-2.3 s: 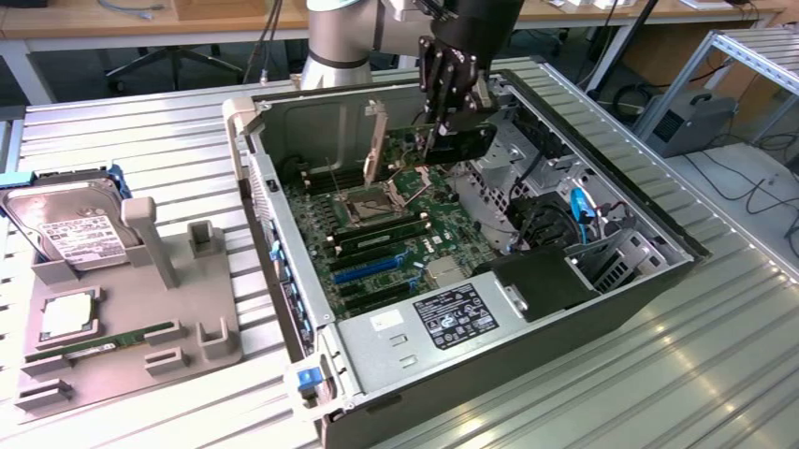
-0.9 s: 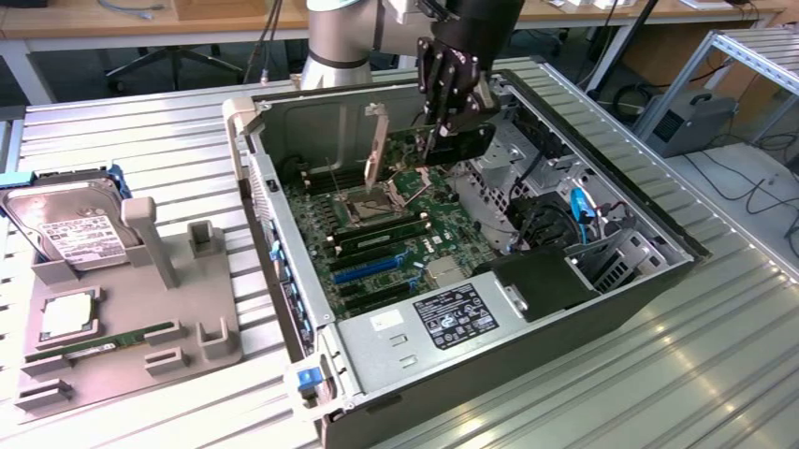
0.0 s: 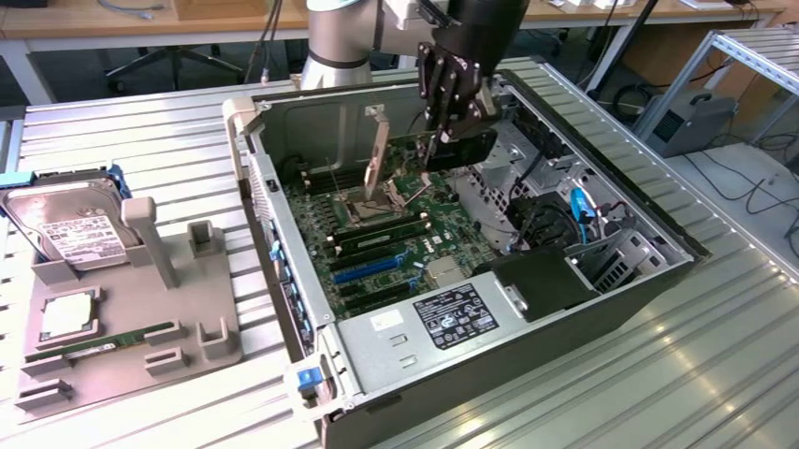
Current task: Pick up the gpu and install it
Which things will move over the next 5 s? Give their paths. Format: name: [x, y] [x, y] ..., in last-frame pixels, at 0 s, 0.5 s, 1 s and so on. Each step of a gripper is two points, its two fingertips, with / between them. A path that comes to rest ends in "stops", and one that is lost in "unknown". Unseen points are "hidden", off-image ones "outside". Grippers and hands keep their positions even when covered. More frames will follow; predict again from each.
graphics card with metal bracket: [432, 152] [432, 156] [432, 159] [432, 163] [432, 165] [432, 167] [432, 169] [432, 170] [432, 172] [431, 174] [428, 179]
gripper: [431, 142]/[438, 152] [431, 146]/[438, 156] [431, 150]/[438, 160] [431, 153]/[438, 163] [431, 155]/[438, 165] [431, 156]/[438, 167] [431, 158]/[438, 169] [431, 159]/[438, 170] [431, 161]/[438, 171] [430, 165]/[438, 175] [421, 173]/[428, 185]

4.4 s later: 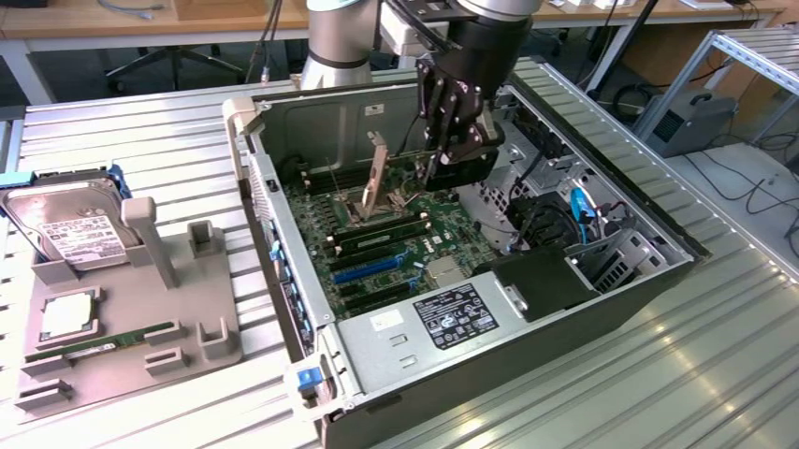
graphics card with metal bracket: [432, 173] [428, 178] [425, 183] [421, 187] [418, 191] [418, 192] [418, 192] stops
gripper: [431, 162]/[438, 173] [422, 170]/[429, 182] [419, 180]/[425, 191] [418, 181]/[424, 193] [417, 182]/[424, 194] [417, 183]/[423, 194] stops

